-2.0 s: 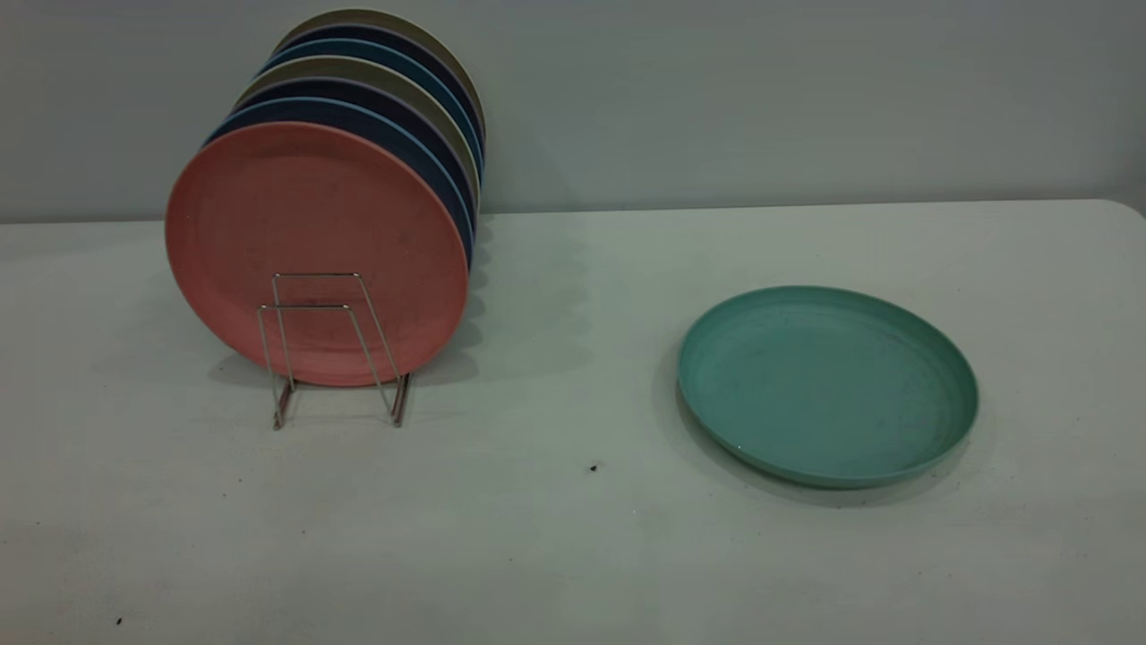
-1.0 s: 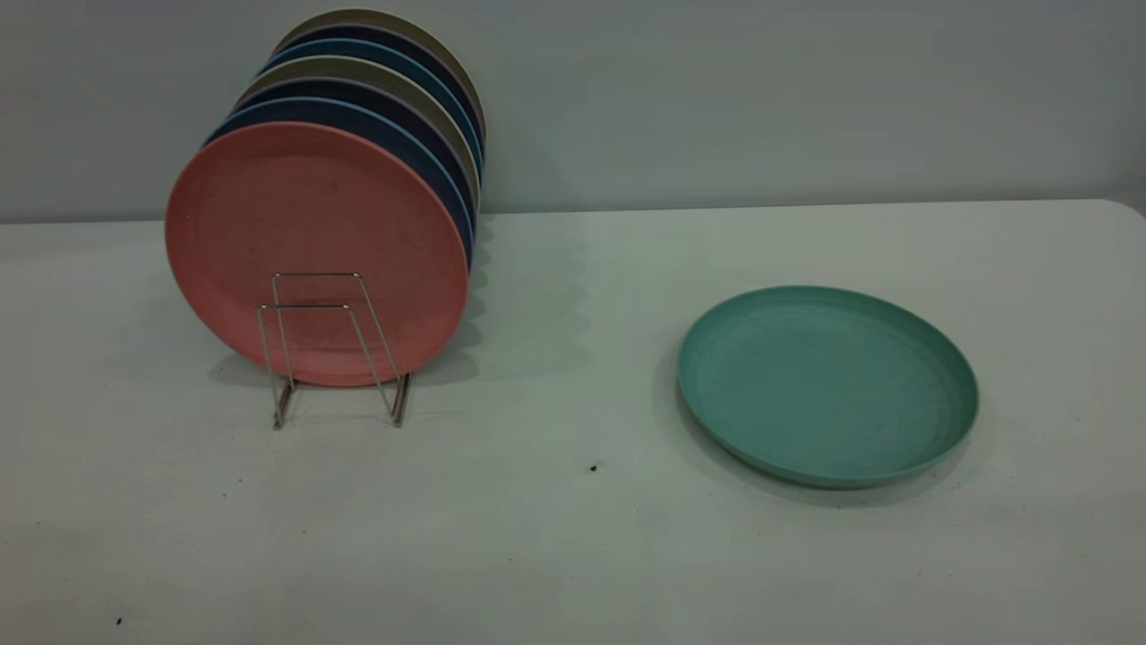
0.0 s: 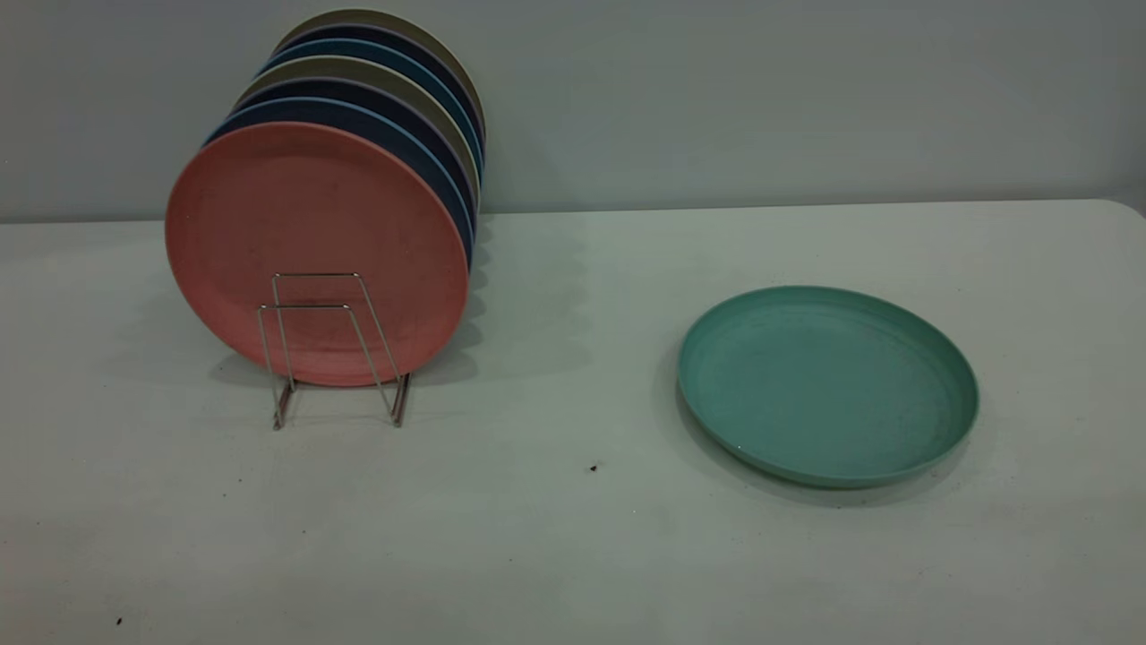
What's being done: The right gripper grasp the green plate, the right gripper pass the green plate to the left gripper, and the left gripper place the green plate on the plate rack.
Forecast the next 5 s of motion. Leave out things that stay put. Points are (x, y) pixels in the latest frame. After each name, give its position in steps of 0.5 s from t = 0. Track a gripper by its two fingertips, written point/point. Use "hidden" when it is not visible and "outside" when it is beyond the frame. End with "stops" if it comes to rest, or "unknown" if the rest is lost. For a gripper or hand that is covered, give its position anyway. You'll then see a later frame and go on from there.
green plate: (827, 385) (827, 385) (827, 385) (827, 385) (827, 385) (827, 385) (827, 385) (827, 385) (831, 383) (799, 345) (702, 326)
robot's left gripper: outside outside outside (90, 154)/(131, 121) (97, 154)/(136, 119) (95, 153)/(135, 119) (95, 153)/(135, 119) (95, 153)/(135, 119) (99, 156)/(137, 121) (135, 194)/(171, 153) (251, 289)/(285, 251)
robot's right gripper: outside outside (1092, 142)/outside (989, 183)/(1041, 211) (979, 308)/(1019, 344) (953, 355)/(991, 385) (951, 367)/(989, 395) (946, 387)/(972, 410) (956, 399)/(958, 401) (966, 329)/(968, 330) (820, 341)/(821, 342)

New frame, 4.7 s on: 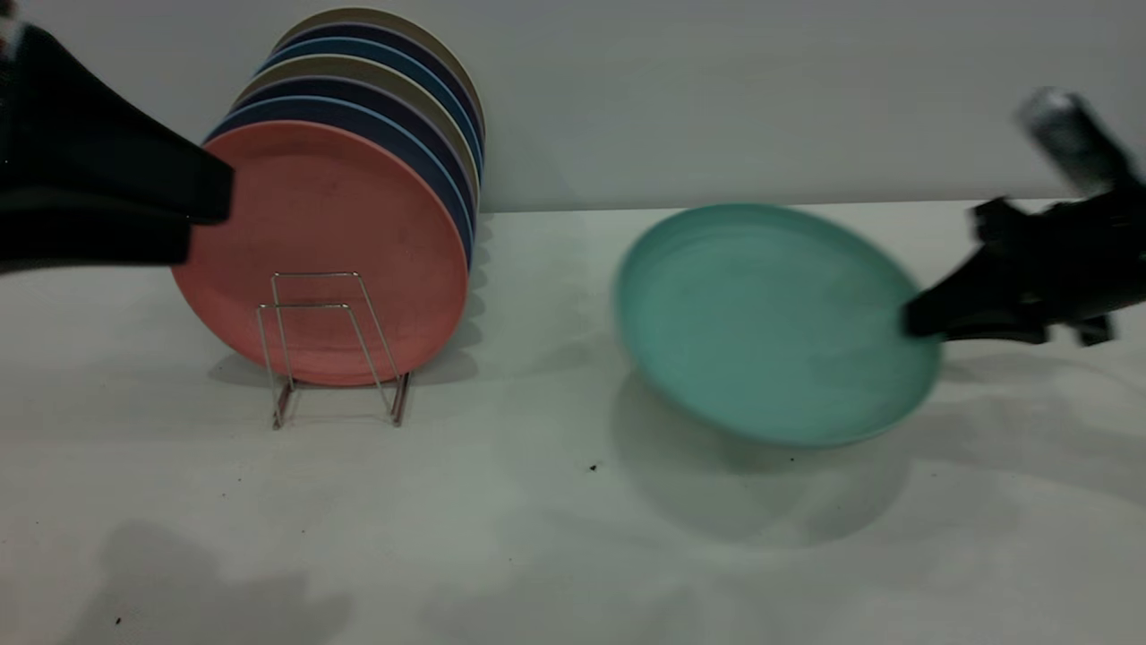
green plate: (779, 324) (642, 327) (523, 332) (436, 323) (401, 322) (395, 337) (378, 337) (299, 263) (221, 188) (193, 142) (215, 128)
robot's left gripper: (189, 238)/(224, 198) (275, 308)/(307, 270) (285, 288)/(315, 246) (290, 281)/(311, 250) (288, 276)/(297, 263) (280, 286)/(286, 279) (264, 283)/(271, 279) (167, 82)/(169, 88) (169, 19)/(167, 30) outside (201, 4)/(201, 15)
robot's right gripper: (907, 325)/(908, 326) (781, 329)/(782, 330) (678, 329)/(679, 330) (601, 311)/(602, 313) (582, 287)/(601, 313) (616, 251)/(642, 301) (704, 267)/(726, 314) (773, 259)/(792, 308) (778, 271)/(797, 318) stops

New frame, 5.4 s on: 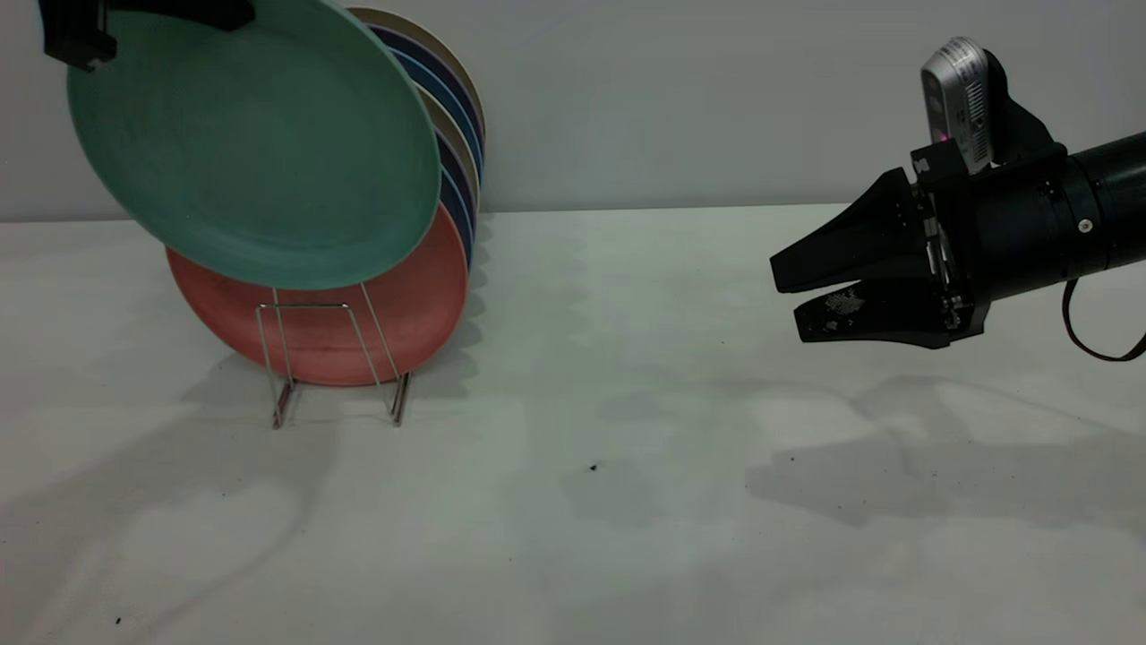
green plate: (254, 131) (265, 179) (274, 219) (279, 246) (290, 274) (297, 281) stops
robot's left gripper: (250, 2)/(250, 13) (266, 60)/(266, 70) (277, 104)/(277, 113) (283, 134)/(283, 143) (284, 130)/(282, 161) (284, 137)/(278, 171) (266, 144)/(258, 181) (250, 94)/(243, 133) (202, 31)/(229, 44) (62, 94)/(126, 94) outside
robot's right gripper: (780, 276)/(800, 322) (781, 280)/(800, 326) (782, 285)/(802, 330) (782, 285)/(802, 331) (782, 286)/(802, 331) (782, 285)/(802, 331) (782, 286)/(803, 332) (782, 287)/(803, 333) (815, 252)/(848, 287) (1040, 221)/(1109, 228) outside

